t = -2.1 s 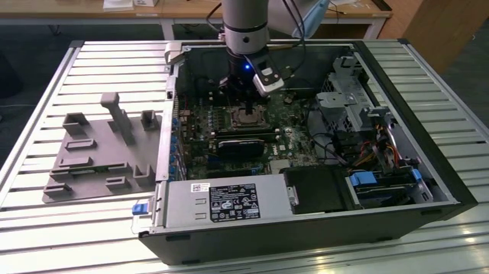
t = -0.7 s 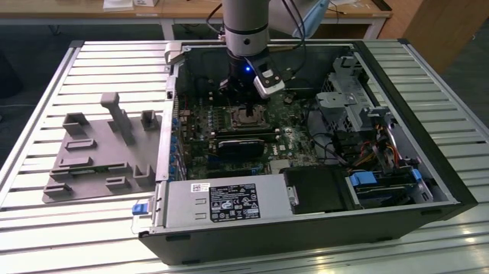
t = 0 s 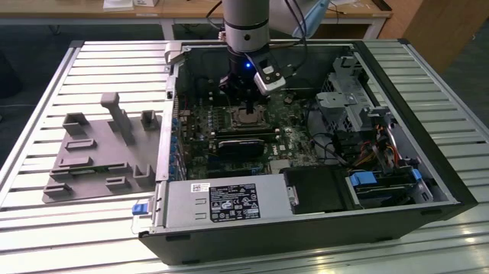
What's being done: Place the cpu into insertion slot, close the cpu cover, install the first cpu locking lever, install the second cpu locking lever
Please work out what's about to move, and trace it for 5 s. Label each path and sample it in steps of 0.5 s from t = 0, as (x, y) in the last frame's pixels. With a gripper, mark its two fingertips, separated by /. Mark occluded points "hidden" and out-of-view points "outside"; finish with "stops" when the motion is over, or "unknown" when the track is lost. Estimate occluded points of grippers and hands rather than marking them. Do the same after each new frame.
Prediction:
gripper: (250, 113)/(250, 113) (250, 111)/(250, 111) (251, 108)/(251, 108) (251, 105)/(251, 105) (251, 103)/(251, 103) (251, 102)/(251, 102) (251, 102)/(251, 102) (252, 101)/(251, 101) (250, 101)/(250, 101) (244, 102)/(244, 102) (239, 102)/(239, 102)

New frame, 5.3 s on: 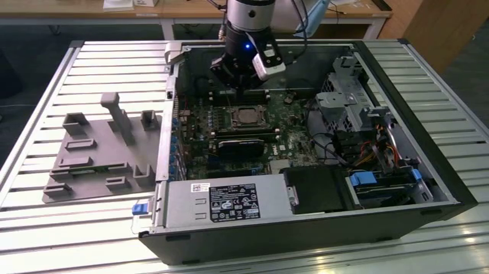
gripper: (239, 102)/(239, 102) (236, 103)/(236, 103) (231, 102)/(231, 102) (227, 100)/(227, 100) (222, 98)/(222, 98) (218, 96)/(218, 96) (217, 92)/(217, 92) (218, 93)/(218, 93) (221, 93)/(221, 93) (226, 93)/(226, 93) (232, 93)/(232, 93)

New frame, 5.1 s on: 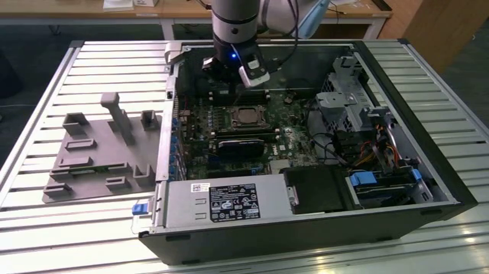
gripper: (233, 93)/(233, 93) (240, 93)/(240, 93) (246, 93)/(246, 93) (247, 93)/(247, 93) (247, 93)/(247, 93) (248, 95)/(247, 95) (248, 97)/(248, 97) stops

